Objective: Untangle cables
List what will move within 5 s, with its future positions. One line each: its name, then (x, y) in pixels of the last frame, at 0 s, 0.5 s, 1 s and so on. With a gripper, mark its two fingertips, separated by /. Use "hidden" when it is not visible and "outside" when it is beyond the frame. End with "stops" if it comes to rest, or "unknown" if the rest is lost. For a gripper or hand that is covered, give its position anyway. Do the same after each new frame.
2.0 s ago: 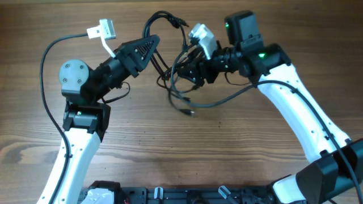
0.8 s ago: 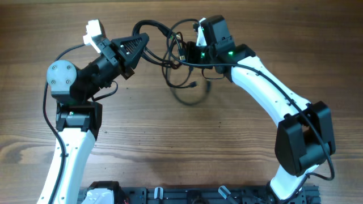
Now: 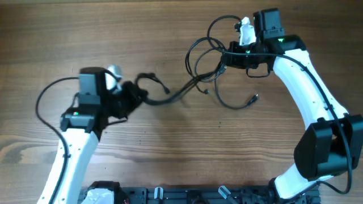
long black cable: (185, 85) (200, 76) (208, 76) (211, 78) (210, 79) (208, 80) (207, 82) (207, 85) (208, 95) (210, 96) (198, 85)
short black cable: (209, 62) (211, 58) (210, 62) (209, 65) (208, 66) (207, 68) (206, 70) (206, 73) (210, 77) (210, 80) (198, 89)
coiled black cable: (205, 58) (209, 54) (210, 58) (209, 61) (208, 63) (206, 65) (206, 67) (206, 70) (210, 78) (209, 82) (191, 91)
robot's left gripper: (145, 92)/(146, 92) (159, 109)/(179, 100) (174, 75)/(192, 74) (196, 74)/(207, 75) (195, 70)/(205, 72) (192, 74)/(203, 77) (193, 78)/(205, 81) (194, 76)/(206, 79) (206, 82)/(218, 86) (207, 82)/(208, 82) (196, 71)/(196, 71)
robot's right gripper: (223, 59)/(223, 59) (224, 56)/(224, 56) (216, 59)/(217, 59) (212, 64)/(212, 64) (210, 67)/(210, 67) (210, 67)/(210, 67) (210, 67)/(210, 68) (209, 70)/(209, 70) (208, 73)/(208, 73) (208, 70)/(208, 71) (224, 65)/(227, 66)

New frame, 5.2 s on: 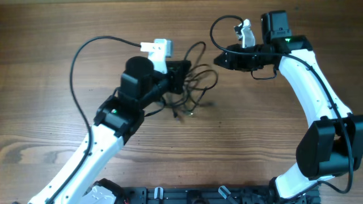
long black cable: (192, 79) (172, 72) (157, 88) (166, 62) (166, 65) (166, 67) (155, 64) (142, 61) (130, 60) (132, 65) (133, 67)
short black cable: (192, 93) (174, 94) (163, 108) (169, 81) (168, 87) (170, 92) (194, 78) (186, 73) (148, 83) (141, 93) (138, 96)
coiled black cable: (183, 95) (170, 100) (167, 118) (175, 94) (175, 98) (175, 101) (198, 90) (194, 87) (164, 93) (156, 101) (154, 103)
robot's left gripper: (188, 62)/(188, 62) (161, 21)/(161, 21) (157, 43)/(157, 43) (161, 31)/(161, 31) (161, 32)/(161, 32) (161, 33)/(161, 33) (127, 50)/(127, 50) (94, 47)/(94, 47) (100, 23)/(100, 23) (114, 26)/(114, 26) (125, 27)/(125, 27)
robot's right gripper: (214, 61)/(223, 63) (210, 60)/(219, 61) (199, 63)/(209, 65) (180, 61)/(195, 68) (164, 72)/(182, 81) (171, 69)/(177, 72) (218, 48)/(218, 48) (266, 34)/(267, 35) (202, 47)/(215, 49) (152, 59)/(165, 64) (138, 75)/(149, 81)

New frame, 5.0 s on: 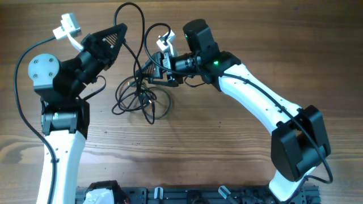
long black cable: (133, 67) (133, 67) (140, 60) (165, 56) (169, 69) (153, 89) (157, 70) (152, 76) (139, 90) (134, 92) (134, 86)
short black cable: (138, 96) (138, 96) (150, 85) (202, 64) (217, 67) (195, 93) (196, 93) (189, 94) (184, 99) (186, 88) (192, 65)
coiled black cable: (154, 103) (154, 103) (162, 95) (193, 69) (206, 60) (200, 68) (204, 69) (203, 70) (205, 69) (209, 67) (216, 66)
robot's left gripper: (125, 27)/(125, 27) (125, 27)/(125, 27) (128, 47)/(128, 47) (125, 66)/(125, 66) (121, 68)/(121, 68) (103, 40)/(103, 40) (104, 16)/(104, 16) (112, 24)/(113, 24) (82, 54)/(83, 54) (83, 71)/(83, 71) (88, 74)/(88, 74)
robot's right gripper: (138, 75)/(149, 81) (125, 83)/(133, 87) (155, 67)/(155, 67) (222, 33)/(222, 33) (270, 27)/(270, 27) (300, 47)/(303, 49) (248, 41)/(260, 44) (185, 72)/(193, 64) (164, 102)/(175, 91) (174, 101)/(175, 101) (194, 53)/(195, 53)

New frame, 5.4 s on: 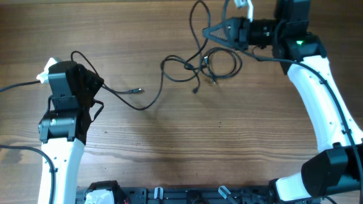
long black cable: (135, 82) (143, 89) (150, 95) (155, 96) (160, 97) (164, 98) (167, 98) (166, 91) (151, 59) (140, 72) (141, 83)
short black cable: (196, 48) (203, 63) (209, 75) (205, 73) (201, 71) (200, 73) (201, 75) (203, 72) (214, 60) (223, 55) (236, 44)
robot's left gripper: (88, 75)/(88, 75) (89, 76)/(89, 76) (116, 82)/(116, 82) (120, 83)/(120, 83) (125, 83)/(139, 77) (155, 79)/(171, 85) (175, 78)/(190, 89) (182, 79)/(182, 79) (138, 50)/(138, 50) (111, 55)/(112, 55) (141, 72)/(141, 72)
robot's right gripper: (206, 33)/(206, 33) (199, 60)/(199, 60) (207, 61)/(207, 61) (199, 47)/(199, 47) (199, 53)/(199, 53) (200, 57)/(200, 57) (200, 58)/(200, 57) (199, 59)/(199, 59) (224, 52)/(225, 52) (227, 52)/(227, 52) outside

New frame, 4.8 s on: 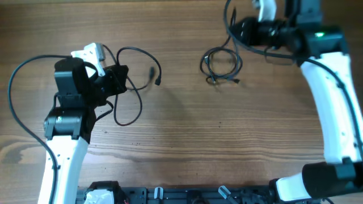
long black cable: (133, 80) (153, 87) (153, 87) (153, 86) (153, 86) (153, 86) (153, 86) (153, 86) (152, 85) (150, 81) (148, 77)
short black cable: (228, 52) (248, 33) (222, 44) (191, 43) (244, 29) (296, 16) (335, 27) (358, 49) stops
coiled black cable: (222, 64) (222, 60) (224, 68) (220, 72) stops
robot's left gripper: (126, 68)/(126, 68) (150, 76)/(150, 76) (150, 75)/(150, 75) (150, 75)/(150, 75) (150, 76)/(150, 76) (150, 76)/(150, 76) (150, 75)/(150, 75) (149, 75)/(150, 75) (149, 75)/(150, 75) (149, 75)/(149, 75) (145, 59)/(145, 59)
robot's right gripper: (229, 27)/(230, 27) outside (225, 23)/(225, 23) (185, 15)/(185, 15) outside outside outside outside outside outside outside/(303, 0)

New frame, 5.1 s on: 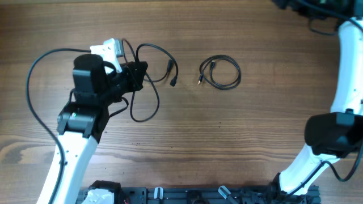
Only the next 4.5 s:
long black cable: (147, 76) (157, 78) (163, 79) (163, 79) (163, 79) (165, 80) (191, 45) (301, 31) (355, 77) (355, 83)
robot's left gripper: (145, 64)/(145, 64) (143, 81)/(165, 71) (90, 90)/(112, 72) (80, 98)/(100, 77) (80, 98)/(101, 78) stops
robot's right gripper: outside/(284, 1) (241, 11)/(262, 15) (197, 48)/(222, 46) (159, 71)/(178, 68) (162, 78)/(176, 78) (170, 77)/(172, 77) (195, 36)/(195, 36) (317, 14)/(318, 14) outside outside

